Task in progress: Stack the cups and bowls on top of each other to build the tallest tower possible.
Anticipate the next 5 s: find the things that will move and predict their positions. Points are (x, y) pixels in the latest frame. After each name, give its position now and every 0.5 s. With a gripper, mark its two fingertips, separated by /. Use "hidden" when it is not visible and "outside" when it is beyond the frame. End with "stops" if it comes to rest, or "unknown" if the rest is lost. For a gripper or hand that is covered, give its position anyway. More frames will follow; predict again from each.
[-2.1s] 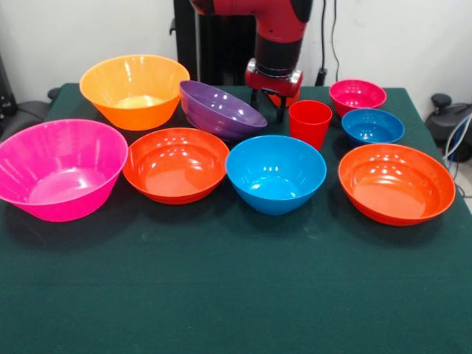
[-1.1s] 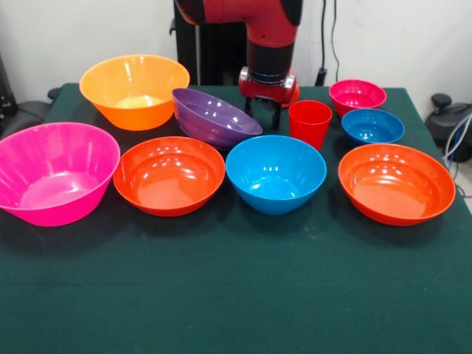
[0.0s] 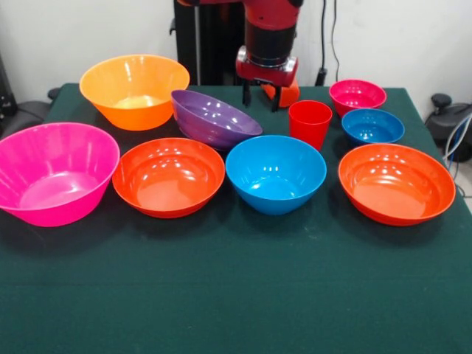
purple bowl: (214, 120) (214, 120) (214, 120) (214, 120) (214, 120) (214, 120) (223, 123) (240, 128) stops
red cup: (309, 125) (309, 125) (309, 125) (309, 125) (309, 125) (309, 125) (309, 125) (309, 125) (318, 126) stops
gripper: (273, 111)/(253, 106) (280, 104)/(258, 99) (285, 105)/(263, 100) (286, 100)/(264, 94) (263, 100)/(243, 92) (239, 112)/(218, 104) (250, 135)/(227, 135) (286, 131)/(265, 140) (322, 123)/(305, 135) (338, 119)/(321, 132) (334, 119)/(317, 132)

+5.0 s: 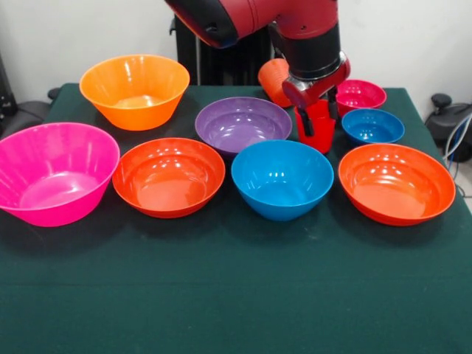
large blue bowl: (282, 179) (282, 179) (282, 179) (282, 179) (282, 179) (282, 179) (282, 179) (290, 176) (301, 173) (307, 171) (295, 180)
shallow orange bowl: (397, 184) (397, 184) (397, 184) (397, 184) (397, 184) (397, 184) (397, 184) (397, 184) (406, 184) (412, 183) (412, 183)
gripper: (334, 119)/(317, 132) (330, 116)/(312, 129) (333, 105)/(314, 117) (330, 99)/(311, 111) (329, 109)/(308, 121) (330, 133)/(308, 145) (336, 148)/(315, 161) (357, 154)/(338, 166) (371, 162)/(352, 174) (377, 164)/(357, 176) (383, 131)/(362, 142)

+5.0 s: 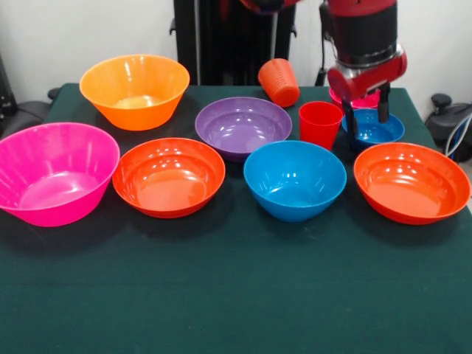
large blue bowl: (295, 180) (295, 180) (295, 180) (295, 180) (295, 180) (295, 179) (308, 180) (325, 181) (340, 181) (343, 182) (330, 183)
shallow orange bowl: (412, 183) (412, 183) (412, 183) (412, 183) (412, 183) (412, 183) (413, 183) (416, 183) (421, 183) (431, 184) (432, 179)
gripper: (383, 128)/(362, 139) (392, 105)/(370, 115) (394, 110)/(373, 120) (383, 120)/(361, 130) (379, 144)/(355, 154) (377, 168)/(353, 178) (387, 182)/(363, 192) (396, 198)/(372, 208) (393, 205)/(377, 211) (390, 207)/(388, 208) (393, 201)/(390, 202)

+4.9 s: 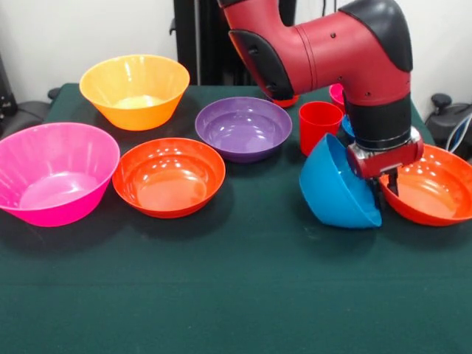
large blue bowl: (339, 183) (292, 186) stops
red cup: (319, 128) (319, 128) (319, 128) (319, 128) (319, 128) (317, 128) (314, 128) (310, 128) (316, 127) stops
shallow orange bowl: (433, 184) (427, 156) (397, 119) (368, 99) (351, 95) (339, 97) (333, 101) (319, 99) (307, 79) (304, 67) (307, 75)
gripper: (392, 205)/(390, 206) (388, 167)/(388, 167) (358, 125)/(358, 125) (330, 106)/(330, 106) (312, 106)/(312, 106) (303, 113)/(303, 113) (298, 121)/(298, 121) (283, 118)/(283, 118) (269, 97)/(269, 97) (264, 83)/(264, 83) (270, 98)/(270, 98)

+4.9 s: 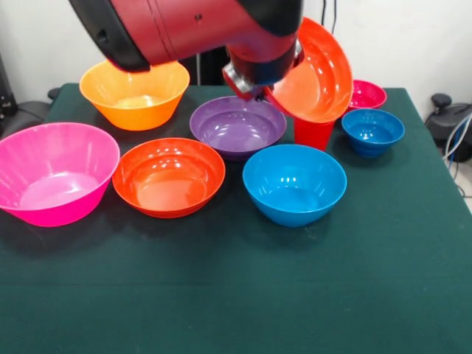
shallow orange bowl: (305, 70) (312, 93) (309, 107) (302, 114) (287, 128) (269, 175) (255, 218) (203, 211) (164, 196) (99, 169) (53, 137)
gripper: (268, 93)/(268, 93) (278, 126)/(278, 126) (278, 147)/(278, 147) (270, 148)/(270, 148) (247, 143)/(247, 143) (219, 191)/(219, 191) (215, 250)/(215, 250) (182, 254)/(182, 254) (80, 218)/(80, 218) (19, 191)/(19, 191) (7, 167)/(7, 167)

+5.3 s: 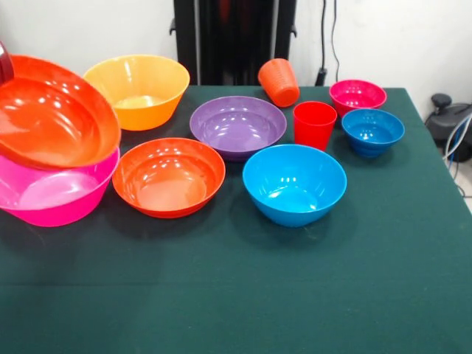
large pink bowl: (52, 173) (52, 173) (52, 173) (52, 173) (52, 173) (53, 172) (57, 165) (63, 155) (59, 158) stops
shallow orange bowl: (43, 112) (21, 85) (29, 82) (51, 86) (60, 90) (72, 98) (84, 109) (89, 123) (76, 136) (70, 146) (56, 160)
gripper: outside outside outside (10, 101)/(10, 101) (19, 106)/(19, 106) (36, 118)/(36, 118) (60, 137)/(60, 137) (59, 150)/(59, 150) (39, 160)/(39, 160) (44, 166)/(39, 168) (58, 164)/(31, 175)

